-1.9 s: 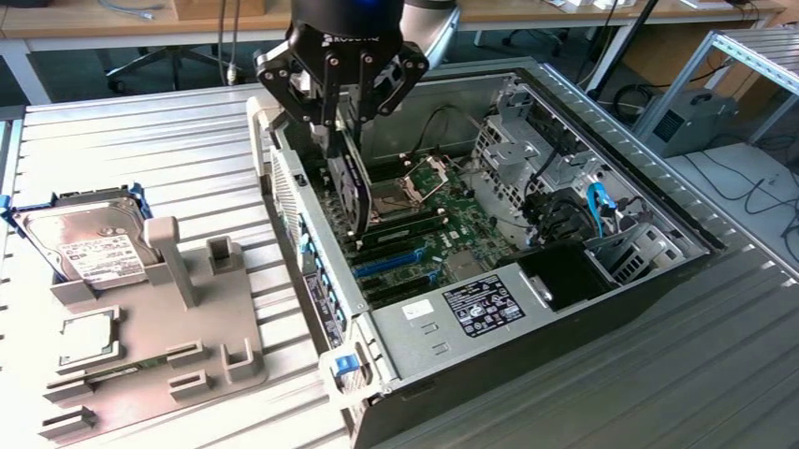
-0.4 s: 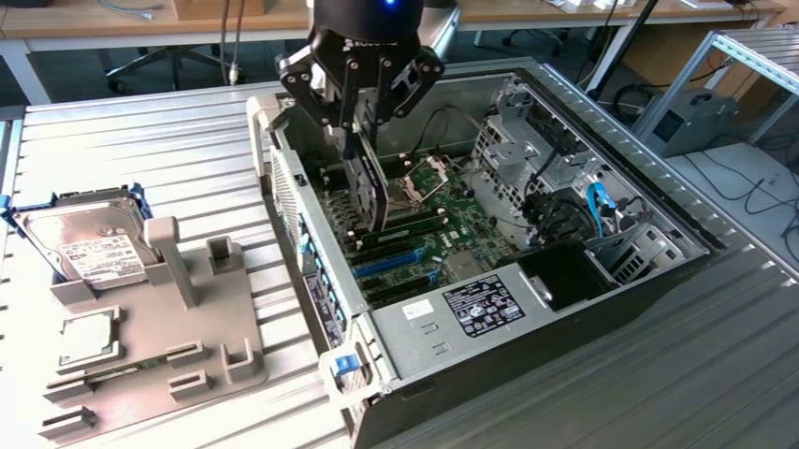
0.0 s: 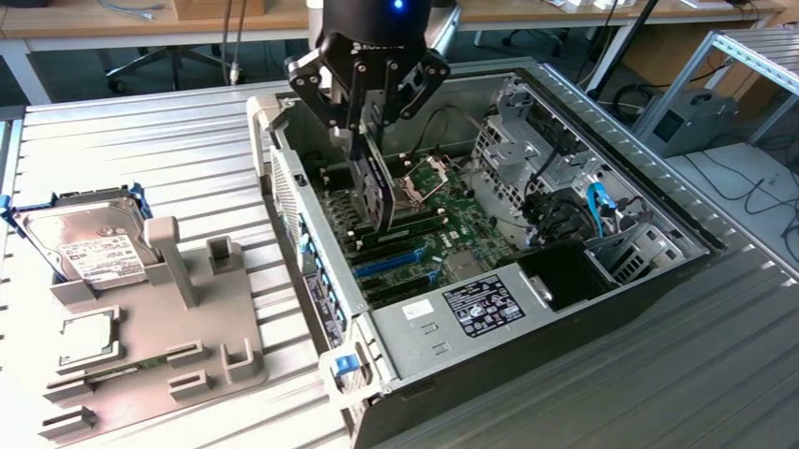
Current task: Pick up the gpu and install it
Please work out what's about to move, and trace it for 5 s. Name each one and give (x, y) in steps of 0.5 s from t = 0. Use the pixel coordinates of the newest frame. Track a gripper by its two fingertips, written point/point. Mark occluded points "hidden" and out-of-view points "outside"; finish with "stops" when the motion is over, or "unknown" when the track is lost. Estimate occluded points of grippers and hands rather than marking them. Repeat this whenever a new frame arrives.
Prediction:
black graphics card: (371, 173) (379, 172) (386, 172) (393, 171) (400, 171) (406, 170) (411, 169) (416, 168) (421, 168) (427, 168) (431, 167)
gripper: (371, 152)/(354, 154) (379, 152)/(362, 154) (388, 151)/(371, 154) (394, 151)/(378, 154) (400, 151)/(384, 153) (405, 150)/(390, 153) (409, 151)/(394, 153) (414, 151)/(399, 153) (418, 151)/(403, 153) (423, 151)/(408, 154) (429, 151)/(414, 154)

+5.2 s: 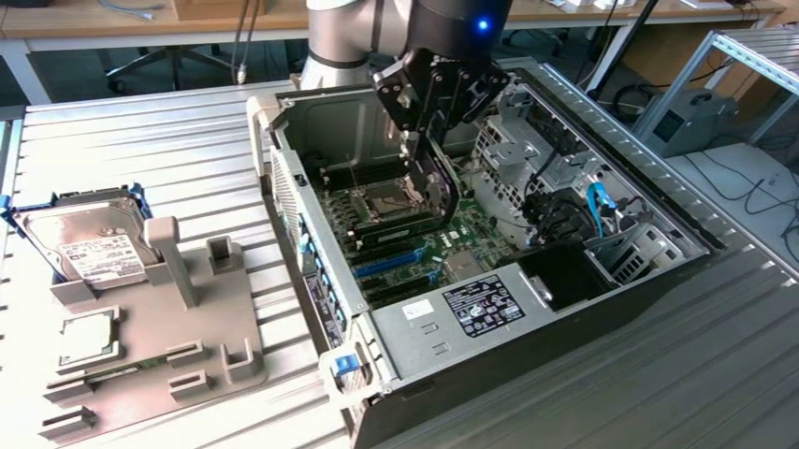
black graphics card: (433, 167) (439, 166) (444, 164) (447, 162) (451, 161) stops
gripper: (432, 151)/(417, 153) (438, 150)/(424, 152) (443, 148)/(429, 150) (447, 147)/(433, 149) (451, 145)/(437, 147) (455, 144)/(441, 146) stops

